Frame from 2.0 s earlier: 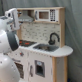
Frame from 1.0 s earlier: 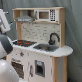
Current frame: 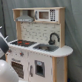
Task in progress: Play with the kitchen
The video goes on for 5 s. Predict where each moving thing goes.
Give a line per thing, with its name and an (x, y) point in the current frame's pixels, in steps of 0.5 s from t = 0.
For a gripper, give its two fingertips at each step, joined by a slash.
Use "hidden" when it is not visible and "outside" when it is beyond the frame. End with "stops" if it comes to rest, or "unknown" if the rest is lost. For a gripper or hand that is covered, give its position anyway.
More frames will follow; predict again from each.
white robot gripper: (2, 27)/(8, 36) (2, 36)/(5, 43) (7, 47)/(2, 51) (9, 48)/(2, 52) (11, 50)/(3, 53) (11, 53)/(3, 55) (13, 56)/(5, 56) (17, 57)/(10, 55) (24, 58)/(18, 55) (25, 58)/(19, 55) (25, 56)/(19, 54)

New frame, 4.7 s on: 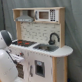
white robot gripper: (25, 58)/(18, 55) (25, 56)/(19, 54) (25, 55)/(20, 53) (24, 54)/(20, 53) (23, 54)/(20, 53) (23, 54)/(20, 53) (23, 55)/(20, 53) (23, 55)/(21, 52) (23, 55)/(21, 52) (22, 55)/(21, 52) (22, 55)/(21, 52)

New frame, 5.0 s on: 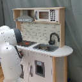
white robot gripper: (22, 55)/(21, 52) (22, 56)/(21, 52) (21, 56)/(21, 52) (21, 57)/(21, 51) (18, 58)/(18, 50) (15, 57)/(15, 50) (13, 57)/(13, 50) (11, 57)/(11, 49) (10, 57)/(10, 49) (9, 56)/(9, 49) (9, 56)/(9, 48)

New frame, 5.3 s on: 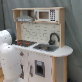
white robot gripper: (8, 55)/(8, 48) (9, 55)/(9, 48) (9, 55)/(9, 48) (9, 55)/(9, 48) (9, 55)/(9, 48) (9, 54)/(9, 49) (9, 53)/(9, 49) (9, 53)/(9, 49) (9, 53)/(10, 50) (8, 52)/(10, 50) (8, 52)/(10, 50)

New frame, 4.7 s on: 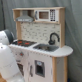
white robot gripper: (8, 52)/(10, 50) (8, 52)/(10, 50) (8, 52)/(10, 50) (8, 52)/(10, 50) (8, 53)/(9, 50) (8, 54)/(8, 49) (7, 54)/(6, 49) (7, 55)/(4, 49) (8, 55)/(5, 48) (9, 56)/(6, 48) (10, 56)/(8, 48)

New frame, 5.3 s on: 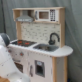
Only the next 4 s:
white robot gripper: (11, 55)/(9, 48) (10, 56)/(9, 48) (10, 55)/(9, 48) (10, 54)/(9, 49) (10, 53)/(9, 49) (10, 53)/(8, 50) (11, 52)/(8, 50) (11, 52)/(8, 50) (11, 51)/(8, 50)

